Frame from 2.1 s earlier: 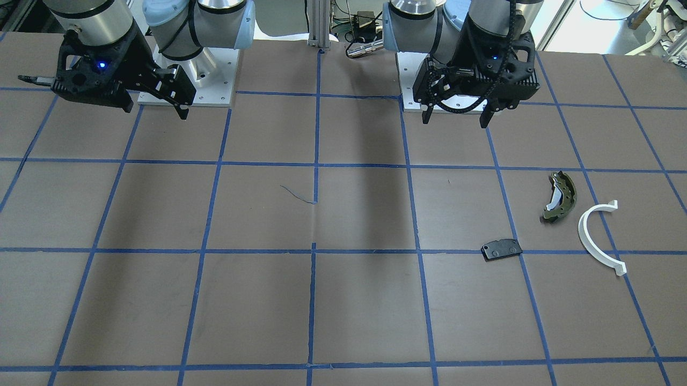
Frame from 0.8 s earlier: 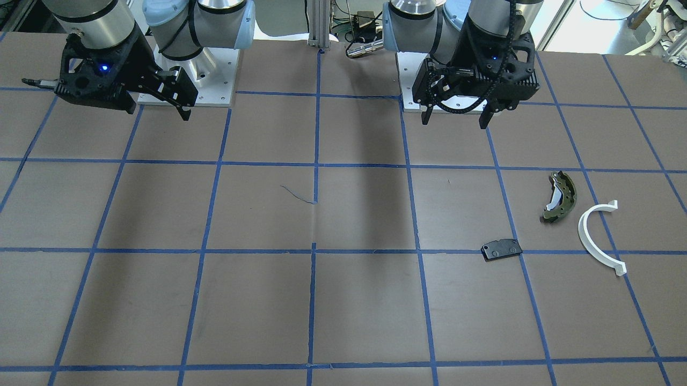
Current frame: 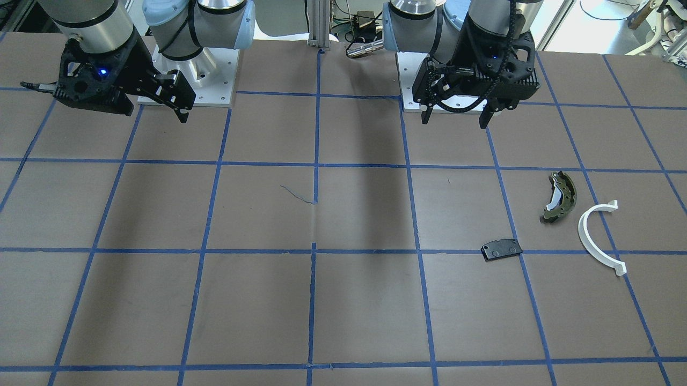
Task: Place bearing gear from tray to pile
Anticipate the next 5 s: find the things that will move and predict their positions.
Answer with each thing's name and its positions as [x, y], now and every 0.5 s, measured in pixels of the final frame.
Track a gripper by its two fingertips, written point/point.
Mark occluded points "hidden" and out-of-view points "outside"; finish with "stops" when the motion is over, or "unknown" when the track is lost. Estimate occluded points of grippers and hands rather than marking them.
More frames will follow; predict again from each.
robot's right gripper: [184, 119]/[134, 112] [174, 122]/[123, 116] [117, 126]/[65, 123] [29, 143]/outside outside outside outside outside outside outside outside

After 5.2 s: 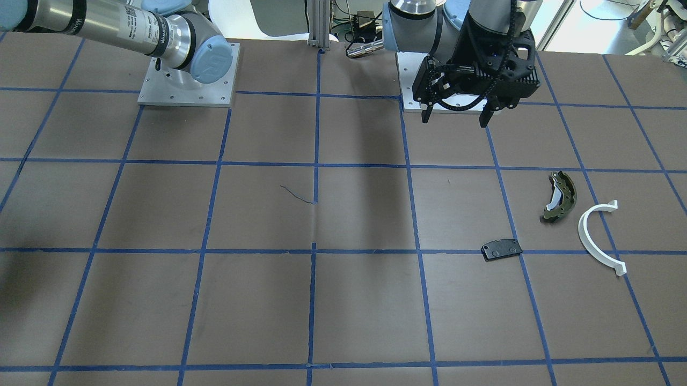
robot's right gripper: outside outside outside outside [22, 171]/[14, 170] [155, 161]/[147, 160] [264, 172]/[256, 172] [312, 197]/[305, 197] [326, 202]/[320, 202] [338, 205]/[333, 206] [341, 209]/[336, 209]

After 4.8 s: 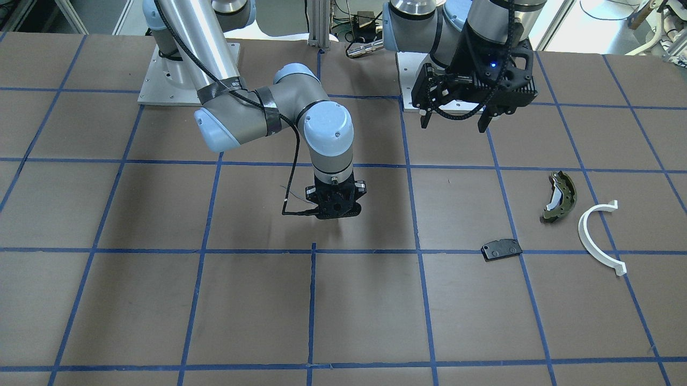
robot's left gripper: [478, 130]/[426, 126] [468, 155]/[420, 152] [445, 195]/[404, 193] [418, 204]/[381, 202] [366, 207]/[330, 206] [354, 206]/[320, 205] [341, 209]/[334, 209] [372, 217]/[367, 217] [448, 214]/[442, 213] [490, 209]/[484, 208] [494, 205]/[488, 204]
robot's right gripper: [340, 206]/[335, 207] [347, 208]/[332, 209] [337, 196]/[299, 198] [253, 180]/[212, 187] [139, 174]/[93, 181] [51, 167]/[5, 171] outside outside outside outside outside

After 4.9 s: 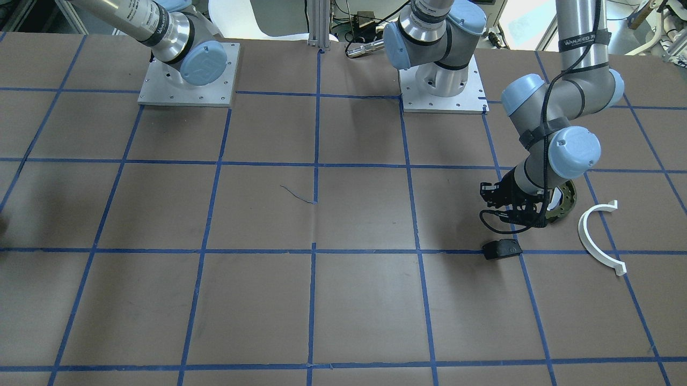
robot's left gripper: [494, 205]/[489, 204] [512, 209]/[482, 203] [520, 186]/[476, 178] [477, 155]/[427, 150] [483, 144]/[427, 140] [483, 130]/[429, 125] [485, 129]/[431, 124] [485, 129]/[431, 124] [485, 129]/[431, 124] [484, 130]/[430, 125] [481, 137]/[428, 132]
robot's right gripper: outside outside outside outside outside [46, 202]/[34, 204] [173, 199]/[162, 200] [278, 208]/[268, 208] [326, 210]/[316, 210] [343, 209]/[334, 209] [348, 210]/[329, 211]

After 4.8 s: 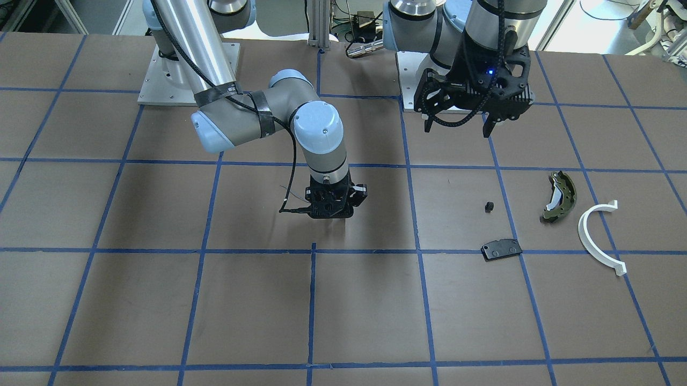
robot's left gripper: [483, 133]/[430, 128] [473, 149]/[422, 145] [442, 192]/[399, 189] [383, 206]/[344, 206] [363, 209]/[327, 209] [359, 215]/[327, 215] [346, 215]/[332, 215] [349, 218]/[337, 218] [403, 221]/[391, 222] [475, 220]/[463, 219] [503, 210]/[492, 207]
robot's right gripper: [347, 210]/[335, 210] [335, 208]/[300, 209] [254, 197]/[210, 201] [199, 165]/[152, 166] [188, 129]/[138, 129] [190, 128]/[139, 128] [189, 131]/[139, 131] stops

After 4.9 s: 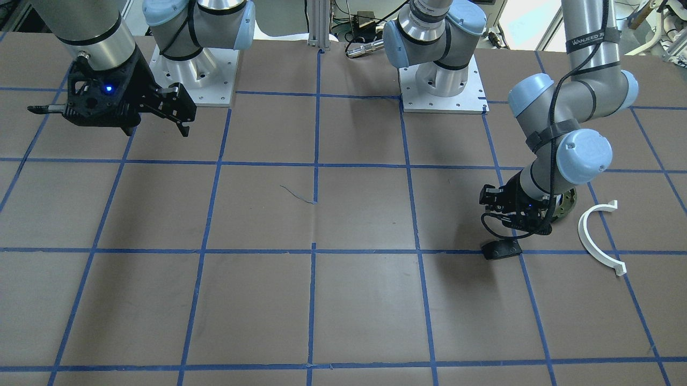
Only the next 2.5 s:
robot's left gripper: [502, 211]/[490, 209] [516, 206]/[505, 203] [513, 205]/[502, 202] [526, 205]/[494, 197] [522, 183]/[483, 174] [488, 135]/[440, 132]

